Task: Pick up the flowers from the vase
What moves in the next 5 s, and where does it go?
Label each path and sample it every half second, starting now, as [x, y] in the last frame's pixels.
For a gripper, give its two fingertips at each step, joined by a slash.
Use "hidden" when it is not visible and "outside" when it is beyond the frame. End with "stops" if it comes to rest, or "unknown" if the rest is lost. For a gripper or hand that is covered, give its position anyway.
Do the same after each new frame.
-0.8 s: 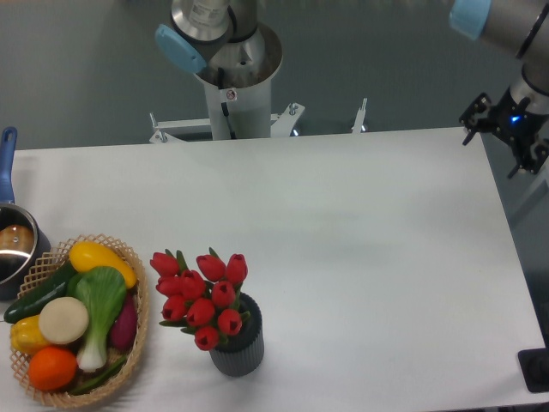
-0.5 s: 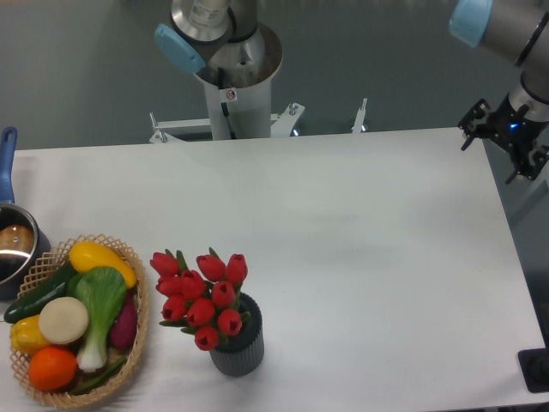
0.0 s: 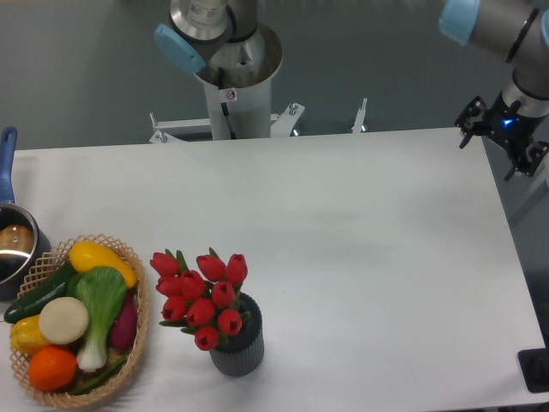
dark grey ribbed vase: [235, 335] [235, 335] [235, 335] [235, 335] [235, 335] [235, 335] [235, 335] [235, 335] [235, 335] [232, 331] [226, 323]
gripper: [504, 175]/[462, 146] [520, 141]/[470, 125] [492, 172]/[443, 158] [435, 194]/[386, 175] [348, 223]/[303, 195] [291, 256]/[253, 220] [270, 287]/[234, 248] [259, 298]/[223, 256] [246, 309]/[211, 267] [226, 304]/[210, 286] [220, 297]/[220, 297]

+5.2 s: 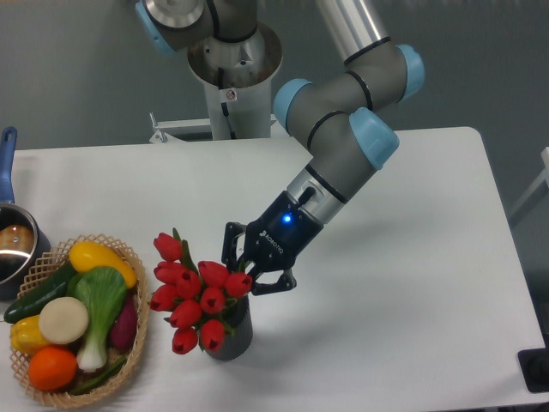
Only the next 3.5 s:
red tulip bouquet: [199, 293] [194, 285] [178, 269] [170, 257] [164, 240] [217, 236] [330, 244] [408, 228]
gripper: [223, 299]/[223, 299] [218, 287]/[218, 287] [203, 273]/[203, 273] [198, 265]/[198, 265] [193, 248]/[193, 248] [223, 237]/[223, 237] [371, 237]/[371, 237] [437, 205]/[437, 205]

